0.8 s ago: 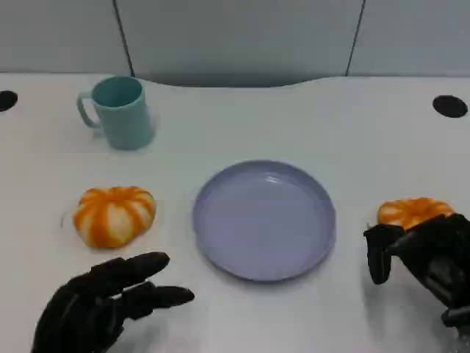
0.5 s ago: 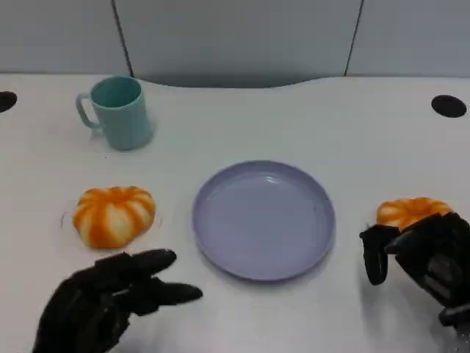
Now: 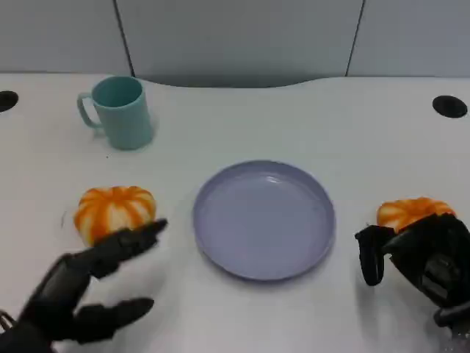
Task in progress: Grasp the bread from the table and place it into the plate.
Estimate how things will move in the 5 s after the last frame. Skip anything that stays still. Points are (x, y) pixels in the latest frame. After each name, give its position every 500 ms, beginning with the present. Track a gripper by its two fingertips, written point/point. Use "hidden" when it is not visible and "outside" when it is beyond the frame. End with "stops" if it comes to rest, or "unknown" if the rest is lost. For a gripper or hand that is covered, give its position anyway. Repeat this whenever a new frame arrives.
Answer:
orange striped bread: (115, 216) (112, 218) (116, 213) (126, 195) stops
left gripper: (166, 222)/(153, 302) (50, 144)/(93, 149) (98, 175)/(101, 193) (156, 136)/(140, 158) (175, 121)/(159, 140) (158, 141)/(148, 170) (146, 160)/(140, 196) (153, 169)/(141, 199) (178, 139)/(162, 166) (167, 139)/(156, 176) (146, 162)/(143, 207)
right gripper: (373, 285)/(360, 239) (374, 285)/(359, 238) (372, 290)/(358, 243) (361, 284)/(348, 238) (356, 276)/(346, 232) (359, 281)/(347, 236) (361, 285)/(348, 239) (361, 285)/(348, 239) (356, 280)/(345, 234) (358, 281)/(345, 235) (364, 290)/(348, 243)

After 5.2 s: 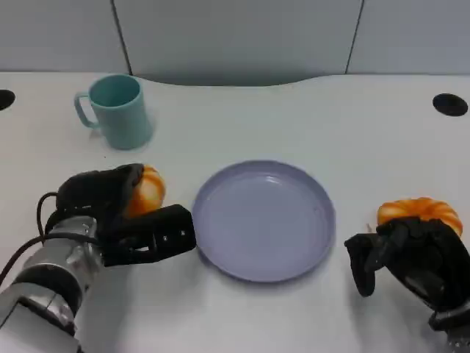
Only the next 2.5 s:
orange striped bread: (128, 193) (143, 165) (228, 96) (263, 270) (267, 320) (267, 321)
left gripper: (142, 169)/(143, 215) (153, 141)/(149, 181) (231, 76)/(220, 127) (208, 121)/(202, 197) (128, 187)/(151, 219) (117, 204)/(148, 235)
right gripper: (366, 295)/(350, 246) (361, 286)/(345, 240) (355, 272)/(341, 226) (340, 263)/(336, 217) (340, 268)/(334, 222) (343, 277)/(336, 229)

